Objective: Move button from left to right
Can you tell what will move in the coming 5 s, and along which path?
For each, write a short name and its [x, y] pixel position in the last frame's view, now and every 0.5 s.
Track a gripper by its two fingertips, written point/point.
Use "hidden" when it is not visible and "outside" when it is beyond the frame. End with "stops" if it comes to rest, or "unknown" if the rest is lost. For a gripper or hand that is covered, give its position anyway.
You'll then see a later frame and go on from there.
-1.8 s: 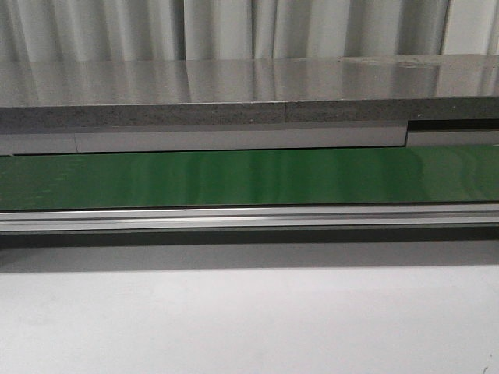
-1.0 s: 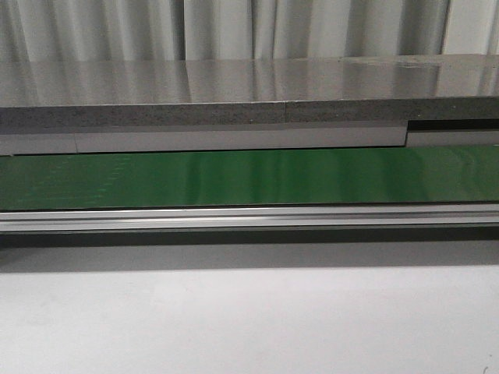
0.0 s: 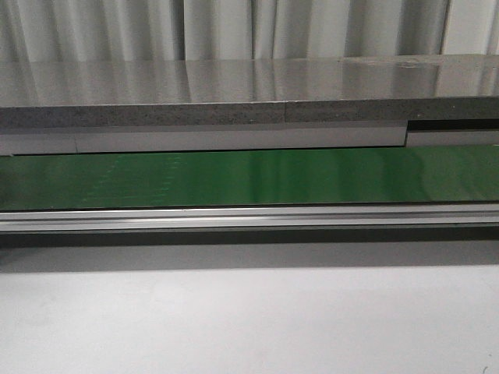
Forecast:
black push button with yellow cap: hidden [3, 159] [15, 164] [35, 168] [65, 168] [90, 168] [122, 168] [157, 167] [191, 166] [225, 165] [254, 165]

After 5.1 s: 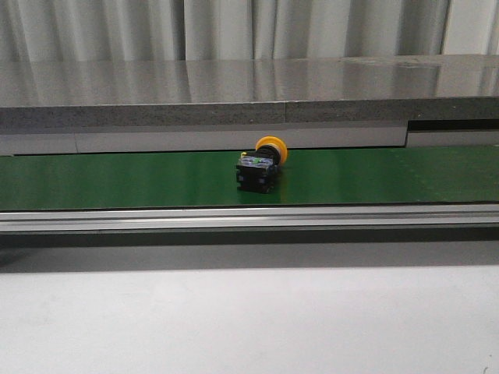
black push button with yellow cap: [261, 164] [296, 164] [332, 163] [355, 160] [372, 152] [462, 71] hidden hidden hidden hidden hidden
robot's right gripper: outside [406, 101]/[478, 114] [331, 133]/[392, 142] [327, 171]/[380, 173] [338, 161]/[375, 162] [457, 74]/[497, 68] outside outside outside outside outside

